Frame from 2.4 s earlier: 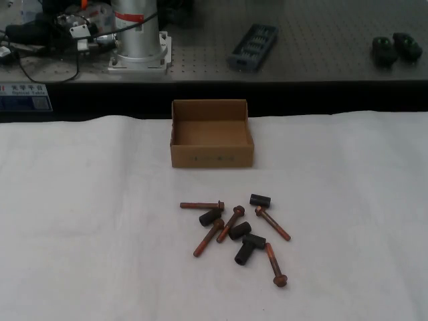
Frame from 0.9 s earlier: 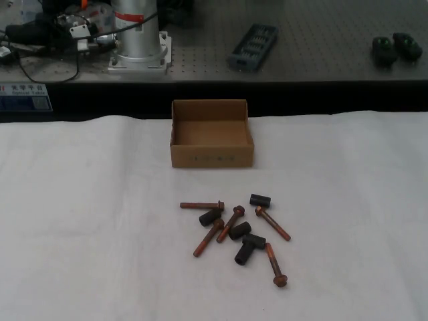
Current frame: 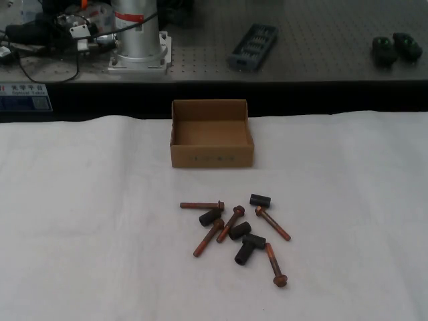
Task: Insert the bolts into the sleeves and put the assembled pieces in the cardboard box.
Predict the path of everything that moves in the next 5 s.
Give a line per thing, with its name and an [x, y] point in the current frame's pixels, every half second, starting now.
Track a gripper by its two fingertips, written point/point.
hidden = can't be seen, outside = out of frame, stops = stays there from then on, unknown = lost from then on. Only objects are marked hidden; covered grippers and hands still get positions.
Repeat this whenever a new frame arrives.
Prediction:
robot's right gripper: outside outside outside outside outside outside outside outside outside outside [311, 231]/[328, 230]

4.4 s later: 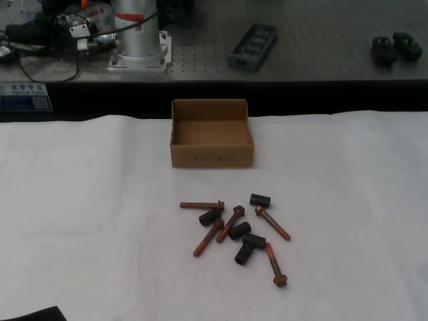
rusty bolt: [272, 223] [272, 223] [272, 223] [272, 223] [272, 223] [272, 223] [272, 228] [283, 223] [322, 227] [380, 273] [405, 278]
robot's left gripper: outside outside outside outside outside outside outside outside [23, 319]/[32, 305] [41, 287]/[53, 292] [127, 255]/[148, 264]
robot's right gripper: outside [329, 236]/[346, 237] [277, 216]/[290, 205] [269, 199]/[282, 188] [265, 225]/[278, 215] [259, 229]/[272, 219] [257, 224]/[262, 220] [276, 229]/[278, 227] [311, 216]/[314, 213] [366, 268]/[369, 265] [390, 270]/[393, 267]

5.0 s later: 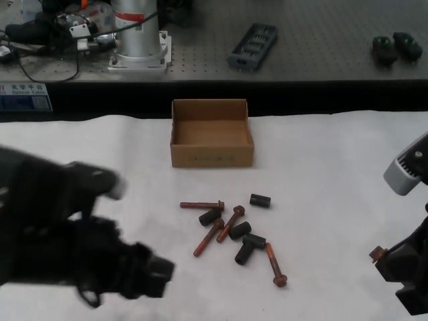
rusty bolt: [405, 278] [405, 278] [405, 278] [405, 278] [404, 277] [404, 277] [400, 274] [367, 238] [311, 168] [298, 123] [296, 109]
black sleeve: [245, 253] hidden [245, 253] hidden hidden hidden hidden hidden [257, 228] [280, 189] [286, 176]
robot's left gripper: [127, 255]/[148, 264] [235, 240]/[254, 254] [243, 262]/[259, 279] [247, 248]/[263, 265] [248, 253]/[263, 269] [253, 255]/[260, 263] [250, 242]/[258, 250] [228, 215]/[239, 222] [249, 250]/[259, 259] [276, 195]/[285, 202] [281, 189]/[290, 195]
robot's right gripper: [390, 270]/[393, 267] [390, 271]/[394, 268] [390, 271]/[394, 268] [390, 271]/[393, 268] [389, 269]/[393, 266] [389, 269]/[393, 266] [389, 269]/[393, 266] [352, 225]/[355, 223] [305, 150]/[308, 150] [292, 90]/[293, 93] [292, 80]/[294, 82]

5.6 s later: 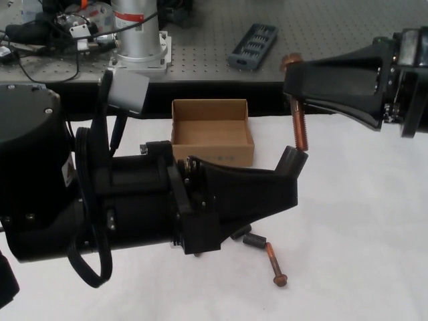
rusty bolt: [296, 101] [293, 97] [291, 92] [287, 108] [282, 130] [270, 144] [234, 128] [183, 94] [208, 98] [212, 127] [221, 138]
black sleeve: [290, 169] [288, 160] [286, 151] [284, 147] [279, 150] [271, 140] [237, 114] [185, 84] [210, 91] [213, 124] [224, 134]
robot's left gripper: [283, 183]/[292, 189] [284, 181]/[292, 186] [278, 160]/[287, 165] [277, 159]/[287, 164] [277, 157]/[286, 161] [265, 147]/[275, 150] [227, 122]/[238, 126] [184, 93]/[192, 94] [215, 93]/[222, 94] [215, 116]/[221, 116] [211, 113]/[225, 113]
robot's right gripper: [290, 78]/[292, 81] [271, 76]/[273, 79] [282, 61]/[284, 63] [290, 87]/[293, 88] [287, 117]/[289, 118] [282, 133]/[294, 136] [311, 164]/[323, 163] [402, 167]/[404, 166] [406, 166]/[408, 166] [398, 174]/[400, 173] [398, 174]/[400, 174]

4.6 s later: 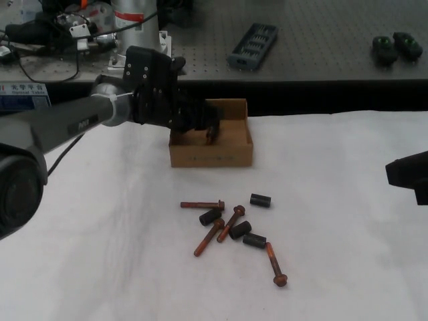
rusty bolt: [212, 134] [223, 139] [231, 142] [231, 142] [231, 142] [231, 142] [231, 142] hidden hidden [231, 142] [231, 142]
black sleeve: [213, 132] [227, 135] [236, 138] [236, 138] [236, 138] [236, 138] [236, 138] hidden hidden [236, 138] [236, 138]
robot's left gripper: [214, 116]/[221, 116] [211, 112]/[223, 112] [184, 83]/[185, 83] [130, 161]/[131, 161] [51, 258]/[51, 258] [36, 242]/[37, 242] [37, 240]/[38, 240] [37, 240]/[38, 240] [37, 240]/[38, 240] [37, 240]/[38, 240] [41, 240]/[41, 241]
robot's right gripper: [398, 174]/[400, 173] [398, 176]/[400, 176] [418, 208]/[420, 207] outside outside [411, 224]/outside [328, 211]/[339, 194] [249, 185]/[255, 169] [252, 209]/[256, 192] [265, 214]/[268, 197] [268, 214]/[271, 198]

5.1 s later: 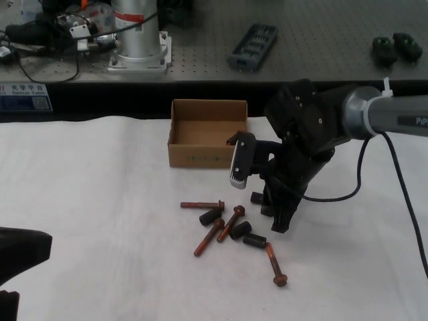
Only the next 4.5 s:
black sleeve: [261, 199] [258, 202] [303, 218] [347, 233] [386, 248] [401, 257] [408, 270] [408, 282] stops
robot's left gripper: [39, 239]/[40, 239] [36, 237]/[37, 237] [36, 236]/[37, 236] [70, 206]/[81, 221] [156, 199]/[164, 221] [216, 175]/[218, 195] [217, 190]/[218, 207] [216, 193]/[217, 210] [218, 198]/[219, 212] [221, 200]/[221, 214]
robot's right gripper: [268, 215]/[271, 198] [269, 211]/[270, 205] [280, 177]/[282, 172] [326, 193]/[330, 187] [408, 272]/[412, 264] outside outside outside stops

